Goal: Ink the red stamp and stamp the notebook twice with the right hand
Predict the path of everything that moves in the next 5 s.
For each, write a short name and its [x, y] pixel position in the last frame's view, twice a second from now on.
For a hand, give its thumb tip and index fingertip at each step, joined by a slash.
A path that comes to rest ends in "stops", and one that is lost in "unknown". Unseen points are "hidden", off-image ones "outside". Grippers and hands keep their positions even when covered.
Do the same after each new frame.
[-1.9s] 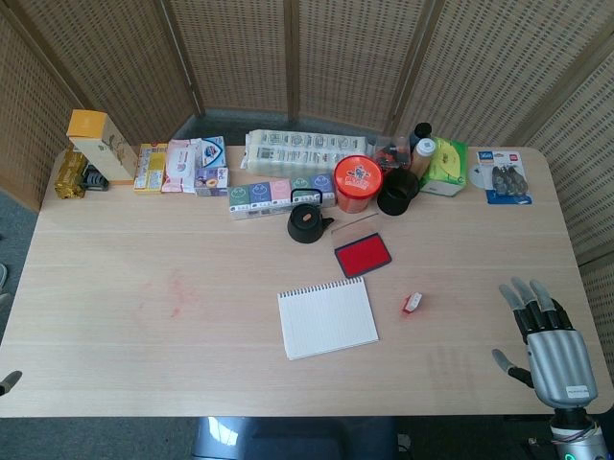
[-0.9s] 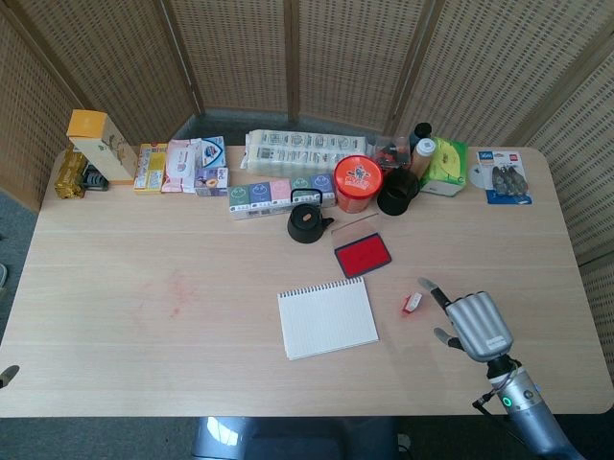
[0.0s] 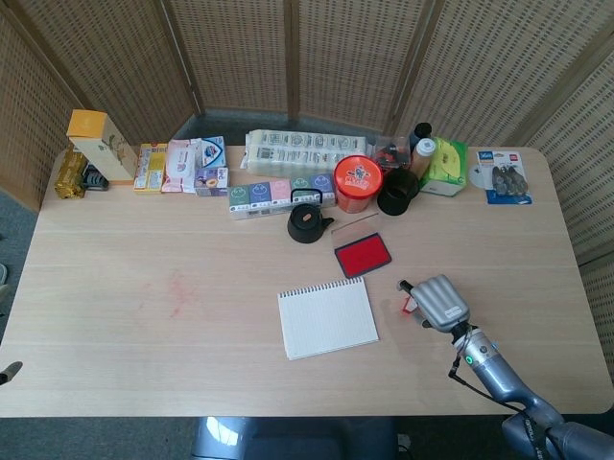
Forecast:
right robot hand: [416, 316]/[399, 289] [419, 310]/[404, 288] [414, 306]/[400, 281] [408, 306]/[401, 289] [405, 305]/[401, 294] [410, 307]/[404, 296] [414, 306]/[407, 297] [414, 303]/[409, 294] [412, 301]/[408, 292] [412, 300]/[409, 291] [407, 297]/[405, 287]

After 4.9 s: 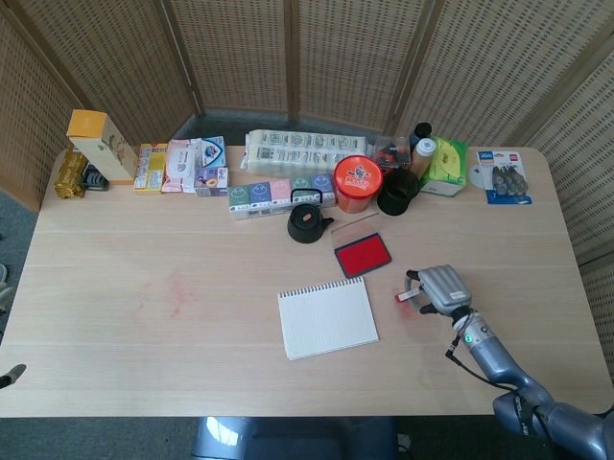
small red and white stamp: [408, 295] [396, 284] [383, 272] [371, 262] [365, 258] [357, 258] [355, 258] [356, 259] [355, 260] [345, 260] [334, 287]
right robot hand: [410, 299]/[408, 289] [398, 289]/[393, 279] [385, 278]/[378, 267] [373, 267]/[368, 256] [366, 262]/[362, 252] [358, 262]/[354, 251] [356, 262]/[352, 252] [358, 263]/[354, 253] [357, 264]/[353, 253] [347, 264]/[343, 254] [336, 291]/[331, 281]

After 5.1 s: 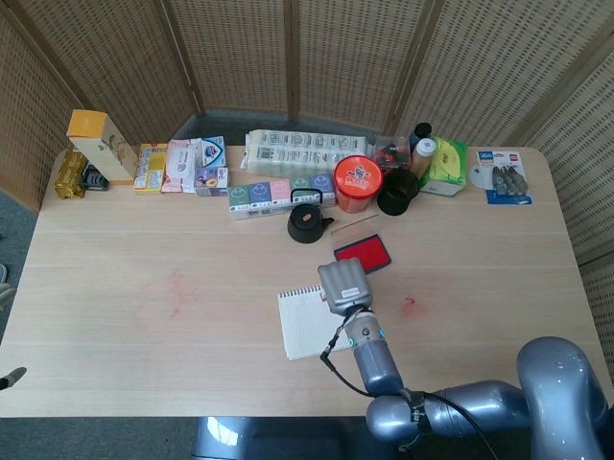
small red and white stamp: [332, 294] [342, 294] [351, 289] [356, 285] [351, 289] [348, 291] [347, 291] [347, 292] [348, 291] [348, 291] [340, 297]
right robot hand: [334, 298]/[328, 287] [343, 297]/[338, 287] [352, 292]/[348, 282] [358, 289]/[354, 279] [354, 293]/[349, 282] [352, 294]/[347, 284] [351, 295]/[346, 285] [351, 296]/[346, 286] [352, 295]/[348, 285] [352, 295]/[348, 285] [342, 301]/[338, 290]

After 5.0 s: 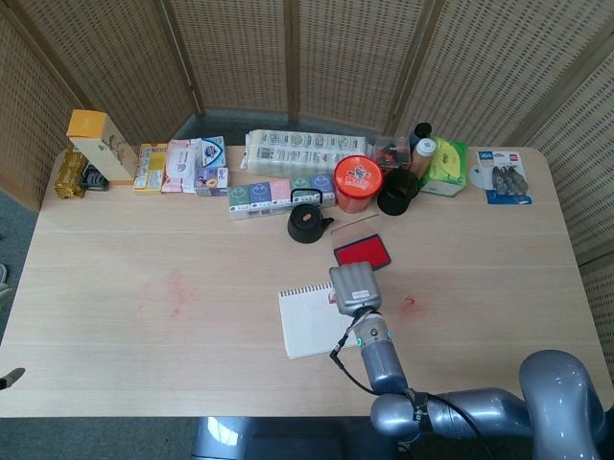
small red and white stamp: [340, 297] [326, 295] [324, 296] [322, 297] [319, 299] [319, 300] [319, 299] [319, 299] [319, 301] [316, 292] [363, 271]
right robot hand: [342, 301]/[338, 290] [330, 299]/[324, 288] [327, 300]/[321, 290] [325, 301]/[319, 291] [322, 303]/[317, 292] [323, 304]/[317, 293] [323, 303]/[318, 292] [323, 303]/[318, 292] [321, 305]/[316, 294] [320, 296]/[314, 286] [367, 276]/[362, 266]

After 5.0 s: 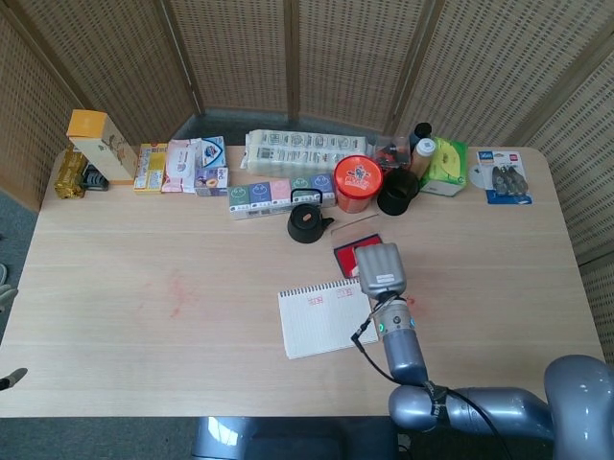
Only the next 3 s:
small red and white stamp: [362, 271] [388, 275] [397, 276] stops
right robot hand: [366, 276]/[360, 265] [392, 280]/[387, 268] [401, 280]/[398, 268] [405, 283]/[402, 270] [405, 285]/[401, 268] [396, 285]/[391, 266] [413, 294]/[402, 249]

